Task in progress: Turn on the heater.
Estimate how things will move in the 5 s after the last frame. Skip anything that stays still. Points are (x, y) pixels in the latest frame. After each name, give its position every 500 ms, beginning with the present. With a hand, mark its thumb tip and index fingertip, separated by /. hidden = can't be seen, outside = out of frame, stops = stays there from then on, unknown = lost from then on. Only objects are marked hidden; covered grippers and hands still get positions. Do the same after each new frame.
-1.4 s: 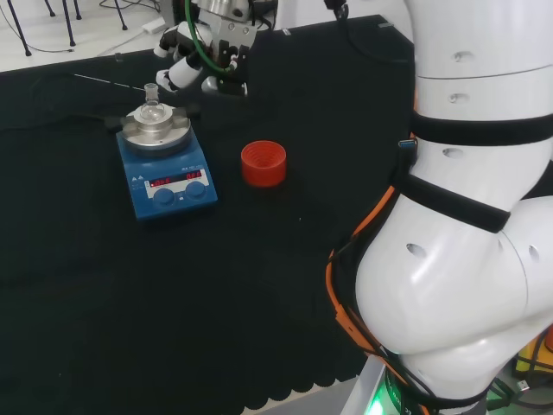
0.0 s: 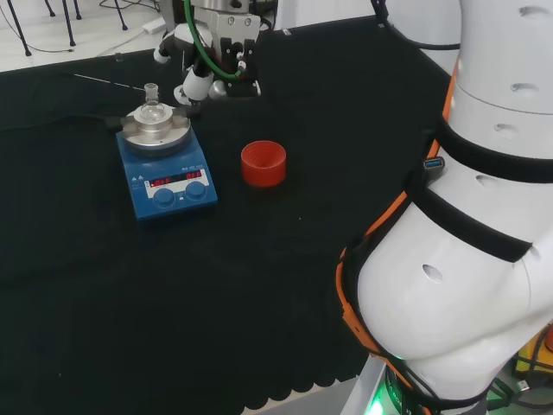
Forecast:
white and black robot hand: (161, 58)/(181, 98) (154, 80)/(188, 110) (149, 116)/(191, 141) (149, 137)/(190, 158) (150, 149)/(193, 164) (155, 157)/(196, 171) (159, 164)/(199, 177) (162, 170)/(201, 182) (166, 183)/(206, 194) (165, 186)/(204, 195) (164, 188)/(203, 198)

